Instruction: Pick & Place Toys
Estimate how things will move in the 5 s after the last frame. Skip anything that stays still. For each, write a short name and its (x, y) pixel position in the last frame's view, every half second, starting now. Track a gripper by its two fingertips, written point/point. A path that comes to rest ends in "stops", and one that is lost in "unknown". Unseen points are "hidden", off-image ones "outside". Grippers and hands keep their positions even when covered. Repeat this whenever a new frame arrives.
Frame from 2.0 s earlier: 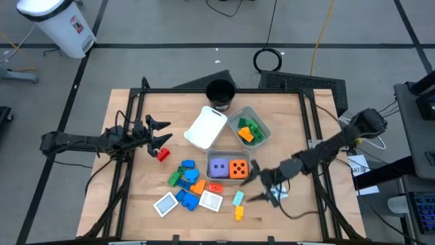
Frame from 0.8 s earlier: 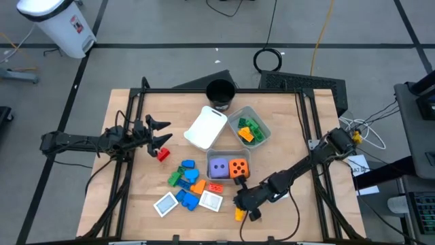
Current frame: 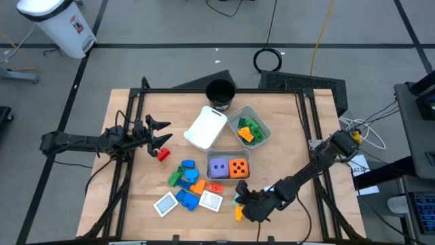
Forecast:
teal toy brick: (238, 199) (238, 199) (245, 194) (248, 193) (249, 190) (247, 187) (245, 184) (245, 184) (246, 186) (251, 193) (253, 193)
robot's right gripper: (236, 201)/(236, 201) (239, 201)/(239, 201) (248, 195)/(248, 195) (252, 197)/(252, 197) (253, 187)/(253, 187) (257, 197)/(257, 197) (250, 184)/(249, 181) (248, 186)/(248, 186) (249, 184)/(249, 184) (257, 193)/(257, 193) (256, 199)/(254, 194)

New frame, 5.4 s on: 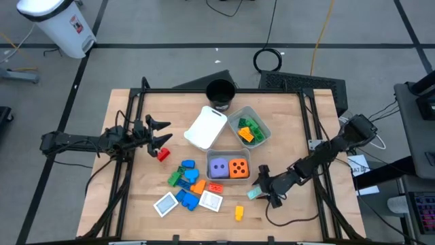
teal toy brick: (254, 193) (254, 192) (252, 190) (247, 173) (246, 152) (245, 132) (244, 120) stops
yellow toy brick: (239, 213) (239, 213) (239, 213) (239, 213) (239, 213) (239, 213) (239, 213) (239, 213) (239, 212) (239, 211) (245, 195)
robot's right gripper: (257, 198)/(253, 186) (257, 194)/(255, 188) (257, 196)/(255, 191) (248, 165)/(247, 160) (250, 124)/(253, 120) (246, 131)/(251, 121) (246, 184)/(243, 171) (245, 218)/(238, 205) (242, 216)/(235, 207) (241, 212)/(237, 206) (244, 203)/(241, 198)

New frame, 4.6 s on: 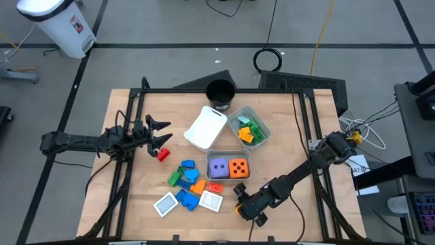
yellow toy brick: (239, 211) (247, 191) (245, 131) (243, 121) (250, 128) stops
robot's right gripper: (241, 212)/(237, 207) (245, 194)/(243, 188) (241, 134)/(242, 128) (239, 122)/(241, 115) (250, 148)/(250, 133) (277, 191)/(271, 174) (282, 196)/(277, 181) (281, 196)/(276, 180) (287, 202)/(282, 186) (285, 197)/(281, 183) (279, 195)/(275, 183)

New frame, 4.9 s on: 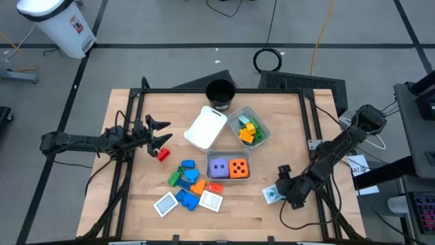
light blue card box: (274, 193) (270, 196) (252, 176) (246, 157) (241, 138) (237, 125) (235, 124) (231, 125) (221, 122) (212, 119) (207, 119)
robot's left gripper: (171, 124)/(172, 134) (171, 124)/(172, 134) (170, 122)/(171, 133) (167, 117)/(167, 124) (203, 120)/(208, 133) (228, 119)/(235, 134) (233, 123)/(234, 126) (220, 109)/(222, 112) (202, 115)/(203, 119) (208, 122)/(206, 124) (213, 123)/(211, 126)
robot's right gripper: (280, 195)/(276, 183) (276, 200)/(271, 187) (256, 179)/(255, 164) (245, 142)/(248, 130) (240, 132)/(243, 122) (240, 127)/(244, 117) (239, 128)/(243, 118) (237, 130)/(244, 119) (242, 136)/(248, 123) (247, 147)/(247, 135) (247, 147)/(247, 135)

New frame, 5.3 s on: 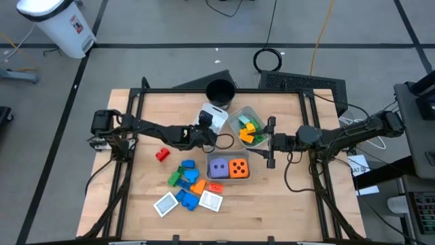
robot's left gripper: (212, 118)/(210, 125) (210, 117)/(210, 128) (198, 131)/(201, 146) (173, 174)/(175, 186) (163, 200)/(168, 212) (163, 203)/(171, 213) (165, 197)/(174, 207) (156, 199)/(166, 210) (161, 204)/(171, 217) (161, 203)/(172, 213) (156, 203)/(167, 215)
robot's right gripper: (247, 147)/(247, 135) (247, 147)/(247, 135) (247, 147)/(247, 136) (247, 147)/(247, 136) (247, 148)/(247, 136) (248, 156)/(247, 144) stops

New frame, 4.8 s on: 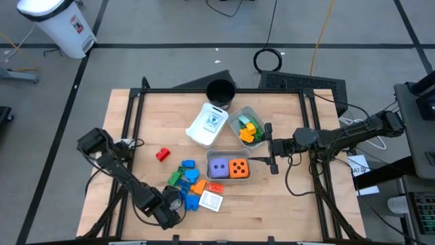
white-bordered card box: (170, 204) (169, 203) (169, 202) hidden hidden hidden hidden hidden (211, 127) (212, 126) (213, 123)
robot's left gripper: (156, 204)/(167, 216) (159, 207)/(167, 218) (162, 207)/(164, 210) (179, 195)/(181, 198) (209, 174)/(210, 177) (212, 174)/(213, 177) (210, 163)/(211, 166) (208, 127)/(210, 129) (208, 129)/(210, 131) (207, 127)/(213, 133) (204, 120)/(212, 125)
robot's right gripper: (248, 157)/(246, 145) (248, 157)/(246, 145) (248, 157)/(246, 145) (243, 159)/(241, 147) (230, 170)/(228, 160) (220, 176)/(216, 165) (230, 161)/(229, 150) (246, 151)/(246, 140) stops

